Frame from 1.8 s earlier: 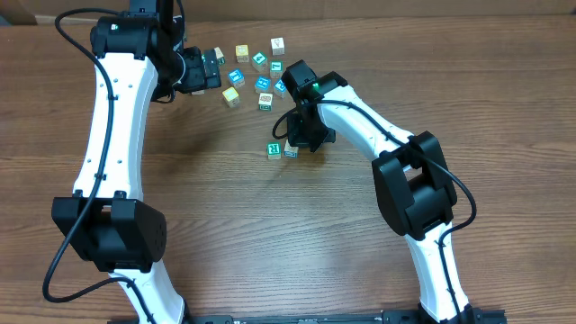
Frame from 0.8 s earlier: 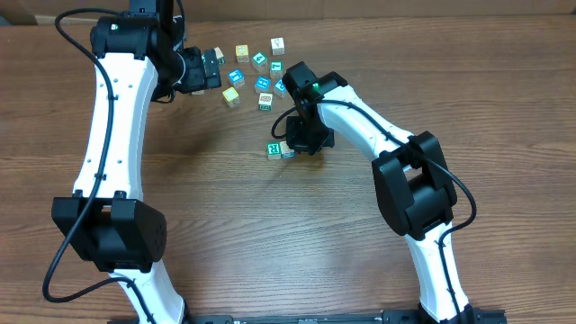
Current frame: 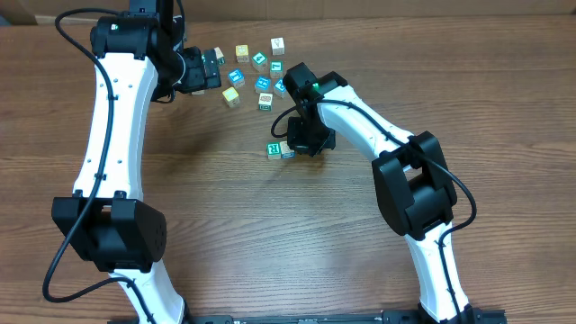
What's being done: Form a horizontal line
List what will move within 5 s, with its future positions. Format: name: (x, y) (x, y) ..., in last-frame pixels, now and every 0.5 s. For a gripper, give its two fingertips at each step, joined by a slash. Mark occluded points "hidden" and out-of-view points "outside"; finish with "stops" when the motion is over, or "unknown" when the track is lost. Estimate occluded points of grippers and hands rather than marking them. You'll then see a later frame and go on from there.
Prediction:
robot's right gripper: (303, 152)/(305, 152) (302, 152)/(304, 152) (301, 153)/(303, 153) (301, 153)/(303, 153) (301, 153)/(303, 153) (315, 164)/(317, 164) (304, 177)/(304, 177) (296, 173)/(296, 173) (293, 167)/(293, 167) (292, 165)/(292, 165) (304, 169)/(304, 169)

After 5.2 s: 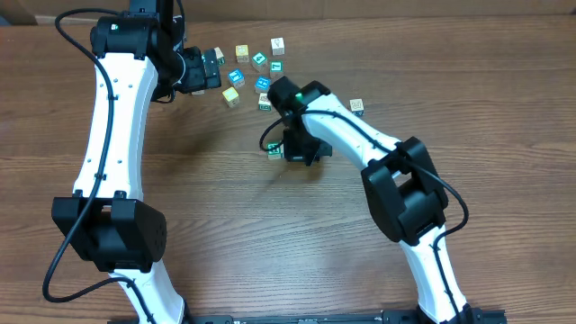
robot's right gripper: (309, 159)/(309, 159) (305, 139)/(305, 139) (301, 139)/(301, 139) (299, 140)/(299, 140) (308, 138)/(308, 138) (322, 55)/(322, 55) (315, 23)/(315, 23) (285, 30)/(313, 28) (277, 40)/(309, 35) (268, 57)/(297, 50) (264, 65)/(286, 59)

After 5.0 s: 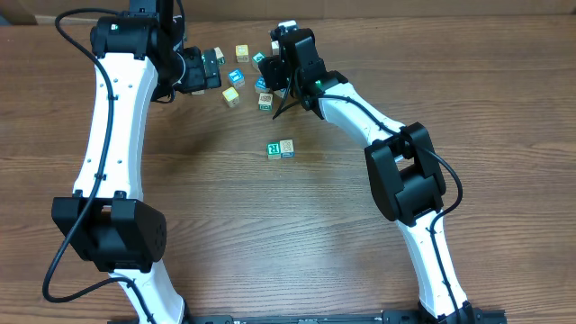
blue letter P block: (282, 88) (282, 88) (282, 88) (282, 88) hidden hidden hidden hidden hidden (323, 139) hidden
robot's right gripper: (264, 65)/(286, 59) (275, 70)/(284, 68) (278, 86)/(296, 81) (279, 92)/(301, 84) (281, 91)/(298, 82) (282, 89)/(292, 83) (281, 89)/(290, 85) (292, 81)/(299, 77) (317, 120)/(325, 118) (321, 145)/(329, 145) (309, 151)/(328, 148)

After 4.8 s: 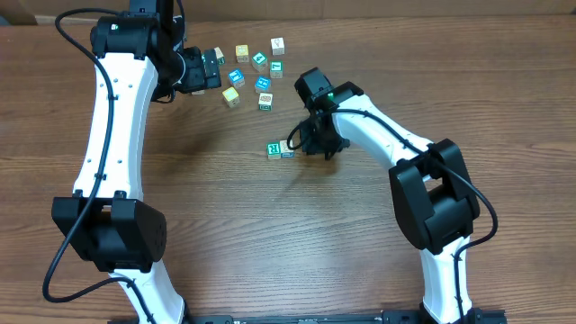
blue letter P block: hidden hidden (316, 145) (316, 145) (316, 145) (313, 145) (309, 146) (303, 147) stops
robot's right gripper: (312, 150)/(324, 148) (306, 144)/(327, 141) (315, 126)/(337, 125) (336, 136)/(349, 136) (333, 142)/(333, 142) (327, 145)/(327, 145) (319, 148)/(319, 148) (314, 147)/(314, 147) (312, 148)/(312, 148) (316, 144)/(316, 144) (299, 98)/(299, 98)

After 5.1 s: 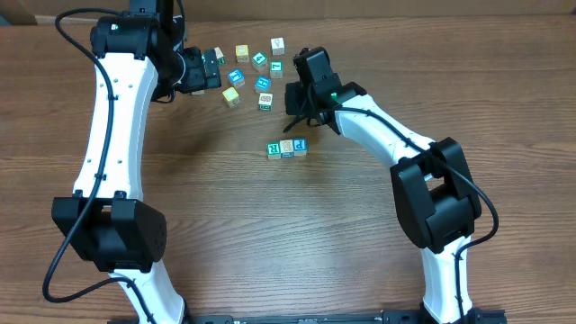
robot's right gripper: (295, 97)/(295, 97) (297, 94)/(297, 94) (305, 147)/(305, 147) (274, 186)/(274, 186) (281, 181)/(281, 181) (288, 180)/(288, 180) (283, 158)/(283, 158) (278, 180)/(278, 180) (277, 176)/(277, 176) (279, 172)/(279, 172) (277, 170)/(277, 170)

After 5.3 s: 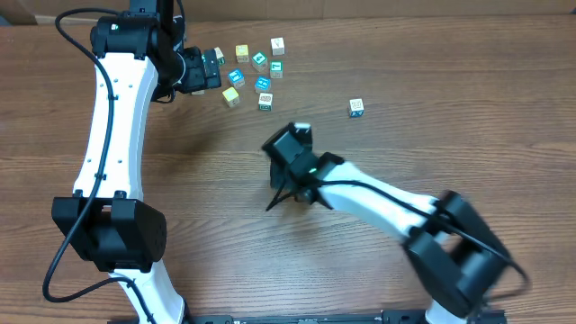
robot's right gripper: (288, 167)/(288, 167) (339, 73)/(379, 77) (332, 98)/(374, 96) (355, 100)/(373, 100) (351, 107)/(371, 107) (357, 115)/(367, 115) (344, 114)/(360, 115) (350, 107)/(368, 107) (350, 109)/(369, 109) (350, 113)/(368, 114) (355, 117)/(364, 117)

